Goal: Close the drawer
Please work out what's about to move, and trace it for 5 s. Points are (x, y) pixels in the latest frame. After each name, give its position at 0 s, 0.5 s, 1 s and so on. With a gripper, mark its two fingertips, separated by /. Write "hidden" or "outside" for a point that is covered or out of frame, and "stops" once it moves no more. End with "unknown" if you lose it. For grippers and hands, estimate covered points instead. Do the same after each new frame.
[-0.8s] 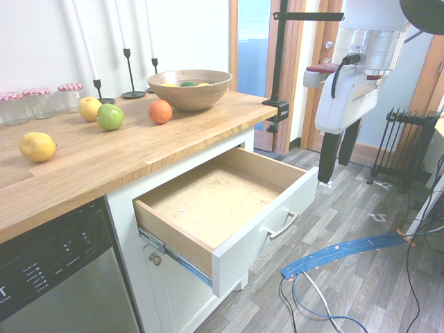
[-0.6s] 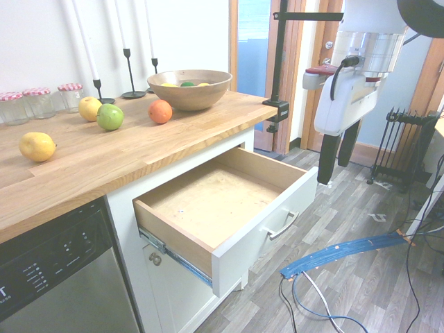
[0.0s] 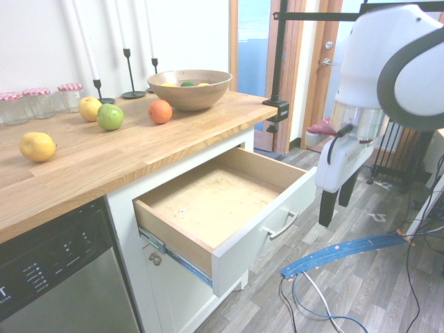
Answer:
white wooden drawer: (225, 214) (225, 214) (225, 214) (225, 214) (225, 214) (225, 214) (225, 214) (223, 212) (215, 208) (204, 201) (198, 197)
gripper: (341, 198)/(326, 216) (338, 230)/(324, 247) (316, 233)/(304, 250) (306, 233)/(294, 250) (304, 236)/(294, 251) (302, 240)/(296, 247) (299, 243)/(299, 243) (290, 236)/(290, 236) (273, 232)/(273, 232) (252, 217)/(252, 217) (233, 208)/(233, 208)

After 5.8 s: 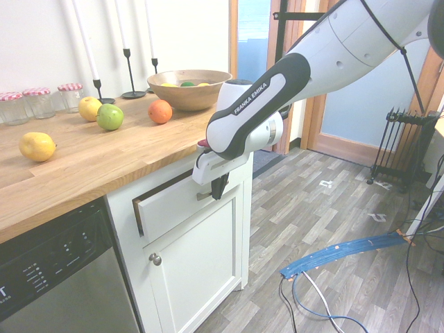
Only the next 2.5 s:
gripper: (217, 195)/(217, 195) (214, 198)/(214, 198) (227, 201)/(227, 201) (258, 187)/(258, 187) (302, 193)/(302, 193) (311, 193)/(311, 193)

